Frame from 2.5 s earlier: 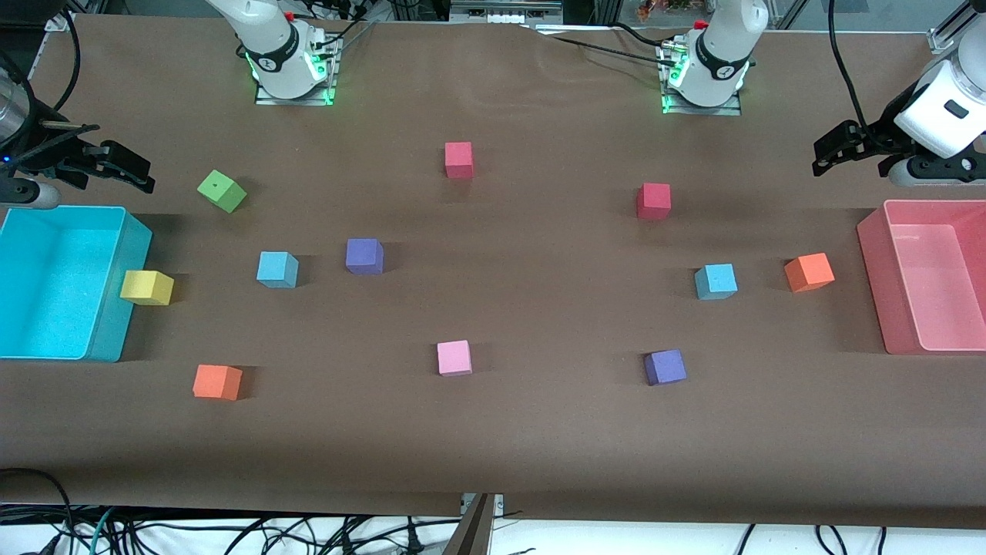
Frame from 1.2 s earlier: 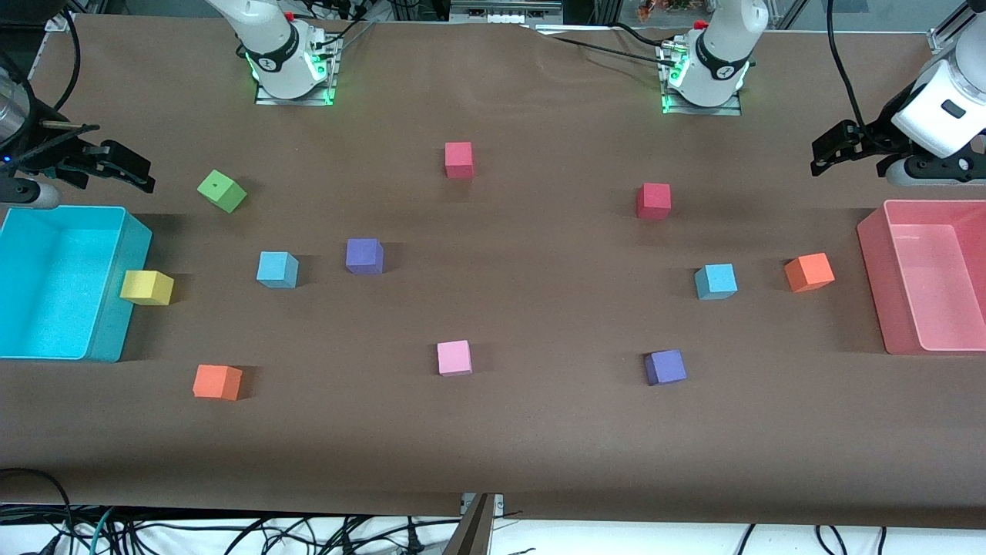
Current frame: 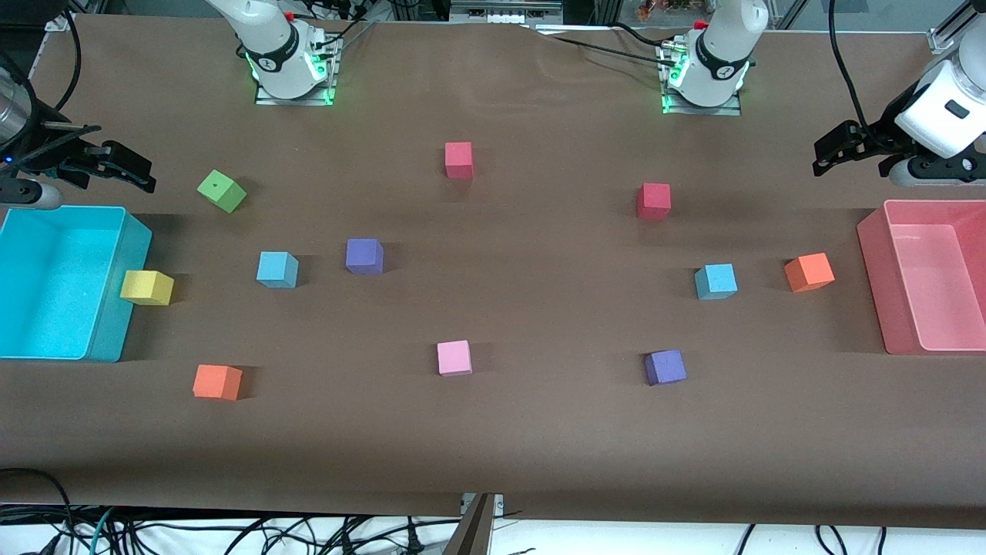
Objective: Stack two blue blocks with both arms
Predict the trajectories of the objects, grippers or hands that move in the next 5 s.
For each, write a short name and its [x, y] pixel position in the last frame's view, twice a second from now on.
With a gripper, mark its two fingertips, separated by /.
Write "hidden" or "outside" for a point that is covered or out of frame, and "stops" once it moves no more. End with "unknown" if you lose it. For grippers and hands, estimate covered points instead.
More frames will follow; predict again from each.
light blue block: [277, 270] [277, 270] [277, 270] [277, 270] [277, 270] [277, 270] [277, 270] [277, 270] [277, 270] [282, 266] [334, 254]
robot's right gripper: [90, 183]/[151, 187] [90, 183]/[151, 187] [96, 189]/[155, 192] [172, 240]/[224, 240] [220, 274]/[265, 277] [243, 278]/[285, 281] [251, 274]/[292, 277] [254, 270]/[293, 274] [259, 269]/[291, 271] [264, 267]/[288, 269] [321, 254]/[346, 254]

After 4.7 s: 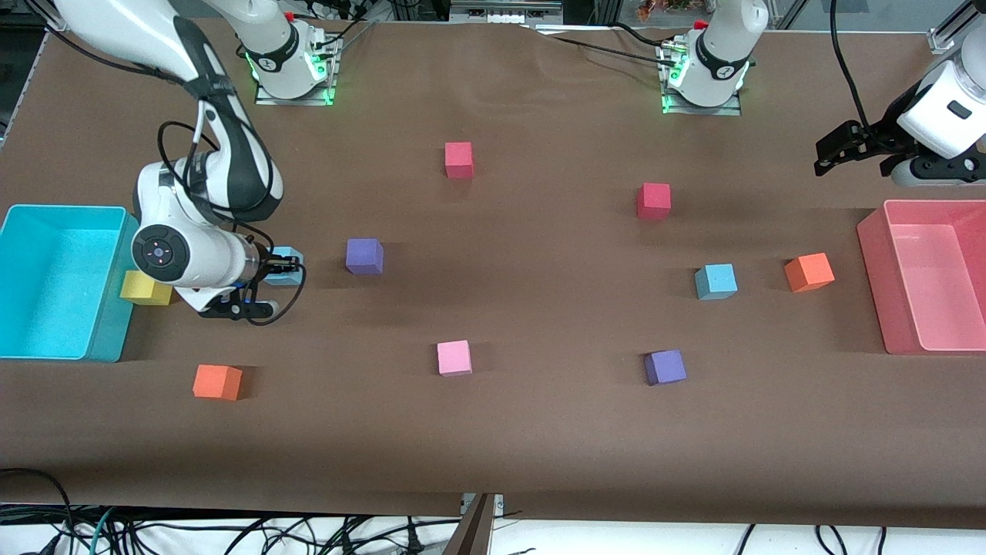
light blue block: [283, 265] [334, 254] hidden hidden hidden hidden hidden [515, 240] stops
robot's left gripper: [819, 169]/[880, 169] [822, 169]/[882, 169] [822, 169]/[882, 169] [822, 170]/[883, 169] [820, 172]/[880, 172] [808, 199]/[866, 199] [777, 239]/[829, 239] [760, 252]/[810, 253] [745, 251]/[794, 253] [724, 268]/[769, 270] [709, 286]/[752, 288]
robot's right gripper: [268, 266]/[292, 266] [367, 250]/[392, 249] [462, 242]/[485, 241] [498, 238]/[519, 238] [502, 239]/[523, 239] [494, 240]/[533, 239] [497, 243]/[538, 241] [479, 249]/[522, 237] [466, 274]/[502, 249] [474, 260]/[501, 227] [475, 257]/[492, 219]

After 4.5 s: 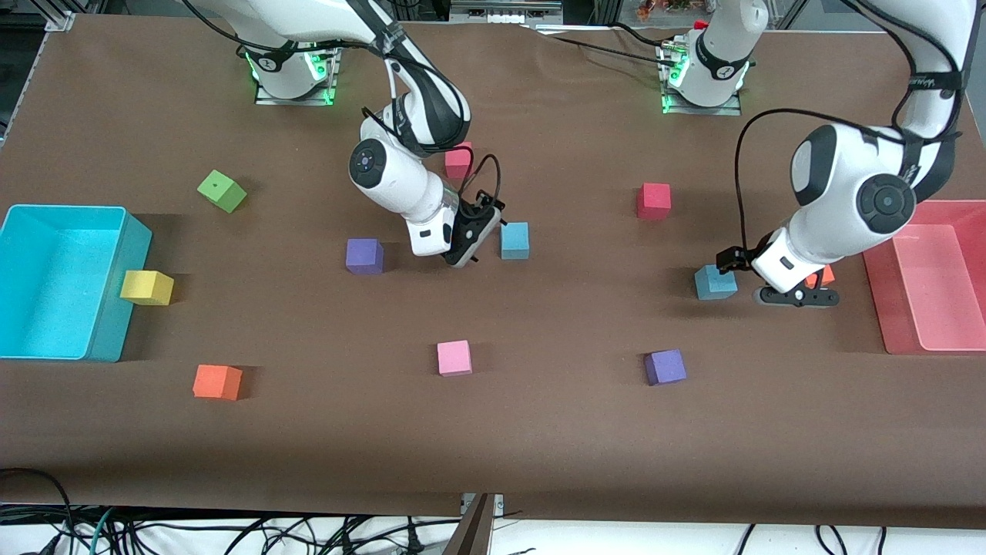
light blue block: [715, 281] [715, 281] [715, 281] [716, 281] [718, 283] [701, 276] [653, 257] [575, 245] [519, 237] hidden hidden
robot's left gripper: [723, 269]/[768, 271] [709, 287]/[751, 289] [702, 287]/[743, 289] [697, 285]/[737, 287] [703, 286]/[726, 287] [710, 278]/[736, 280] [645, 257]/[673, 260] [567, 237]/[594, 237] [519, 234]/[544, 232] [510, 235]/[535, 231] [505, 236]/[529, 231]

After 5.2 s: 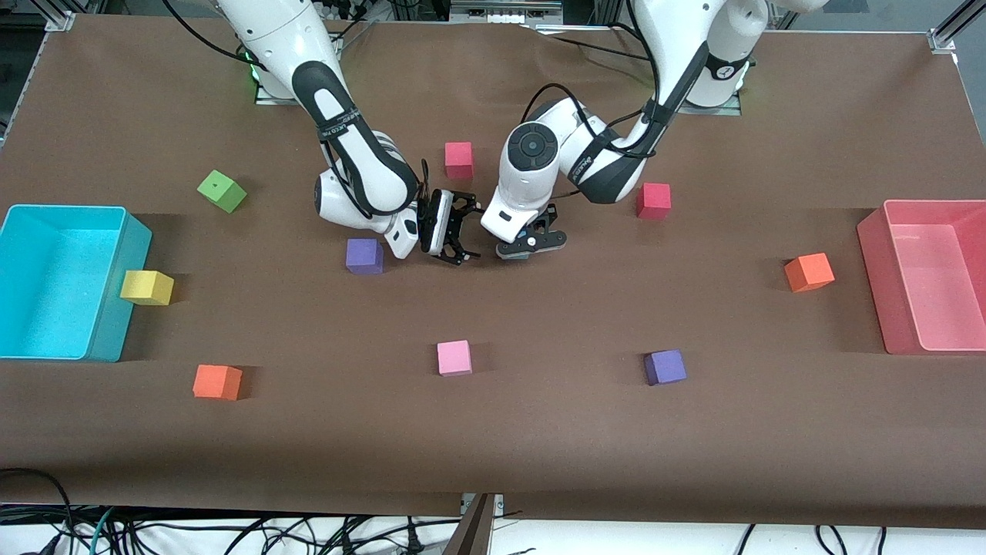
robot's left gripper: [504, 235]/[528, 230] [501, 239]/[537, 232] [515, 252]/[558, 241] [641, 231]/[694, 227] [784, 190]/[843, 191] [798, 188]/[856, 189] [792, 185]/[851, 184] [806, 177]/[867, 174] [818, 178]/[879, 174] stops
robot's right gripper: [479, 254]/[488, 215] [479, 254]/[488, 215] [478, 254]/[487, 216] [468, 247]/[480, 208] [435, 246]/[452, 209] [392, 251]/[419, 220] [280, 234]/[324, 220] [138, 200]/[194, 201] [51, 159]/[113, 166] [50, 187]/[111, 194] [53, 197]/[115, 203]

